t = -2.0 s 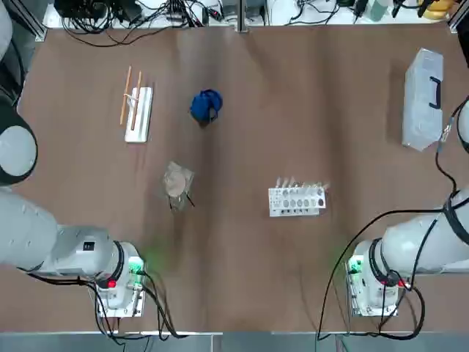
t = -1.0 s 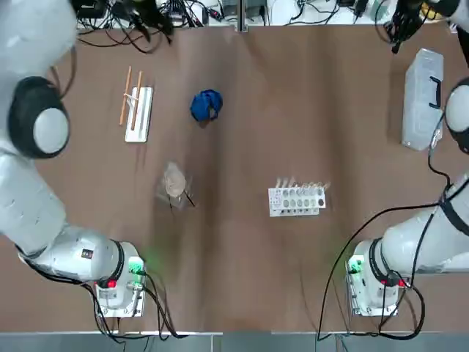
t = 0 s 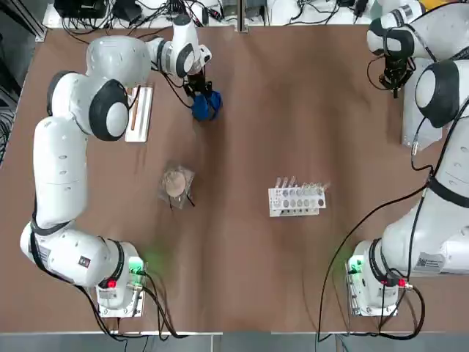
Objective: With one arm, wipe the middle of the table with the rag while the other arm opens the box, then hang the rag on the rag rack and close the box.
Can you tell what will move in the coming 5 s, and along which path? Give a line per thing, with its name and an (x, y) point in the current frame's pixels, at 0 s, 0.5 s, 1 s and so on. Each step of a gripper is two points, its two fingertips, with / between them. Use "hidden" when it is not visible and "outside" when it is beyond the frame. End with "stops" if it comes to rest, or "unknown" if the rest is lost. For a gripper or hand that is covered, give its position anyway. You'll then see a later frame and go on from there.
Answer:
blue rag: (206, 106) (231, 108) (257, 110) (268, 102) (266, 99) (264, 97) (266, 96) (268, 96) (239, 89) (210, 81) (167, 74)
clear plastic box with hinged lid: (423, 99) (423, 99) (423, 99) (423, 99) (423, 99) (424, 99) (426, 99) (428, 99) (432, 100) (436, 101) (437, 101)
left gripper: (194, 101)/(210, 100) (225, 102)/(236, 101) (255, 103)/(261, 102) (266, 95)/(271, 93) (264, 91)/(269, 89) (261, 89)/(266, 88) (264, 88)/(269, 87) (266, 87)/(271, 86) (236, 80)/(241, 78) (207, 72)/(212, 70) (163, 64)/(168, 62)
right gripper: (396, 98)/(388, 85) (400, 98)/(394, 87) (404, 98)/(399, 90) (407, 98)/(401, 90) (408, 98)/(403, 90) (413, 94)/(408, 86) (426, 84)/(421, 77) (438, 74)/(434, 67) (450, 75)/(445, 67) (461, 76)/(456, 67) (427, 47)/(442, 44)

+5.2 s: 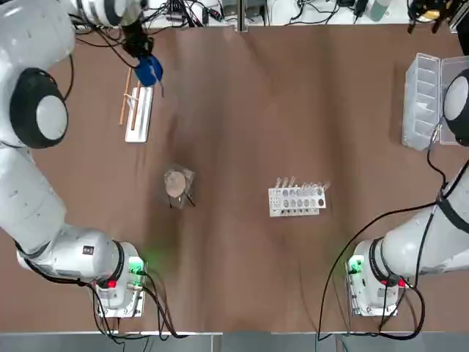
blue rag: (149, 71) (136, 78) (130, 83) stops
left gripper: (144, 60)/(149, 59) (130, 67)/(135, 65) (123, 73)/(128, 72) (119, 76)/(128, 74) (117, 78)/(131, 76) (118, 79)/(133, 77) (118, 79)/(136, 77) (119, 80)/(138, 78) (120, 75)/(139, 73) (124, 71)/(143, 71) (118, 42)/(139, 40)
right gripper: (410, 33)/(434, 32) (395, 21)/(422, 20) (390, 17)/(418, 15) (395, 16)/(423, 15) (399, 16)/(426, 15) (398, 16)/(425, 15) (397, 16)/(425, 15) (400, 18)/(422, 17) (426, 24)/(432, 20) outside outside

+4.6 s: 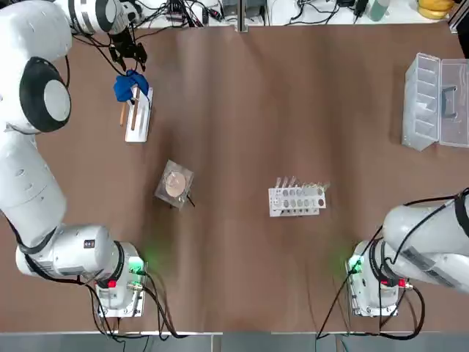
clear plastic box with hinged lid: (437, 101) (437, 101) (437, 101) (437, 101) (437, 100) (437, 99) (429, 98) (423, 99) stops
left gripper: (125, 71)/(144, 70) (116, 34)/(138, 33) outside outside outside outside outside outside outside outside outside
right gripper: outside outside outside outside outside outside outside (436, 110)/(438, 106) (451, 90)/(450, 86) (437, 42)/(448, 41) (419, 11)/(439, 11)

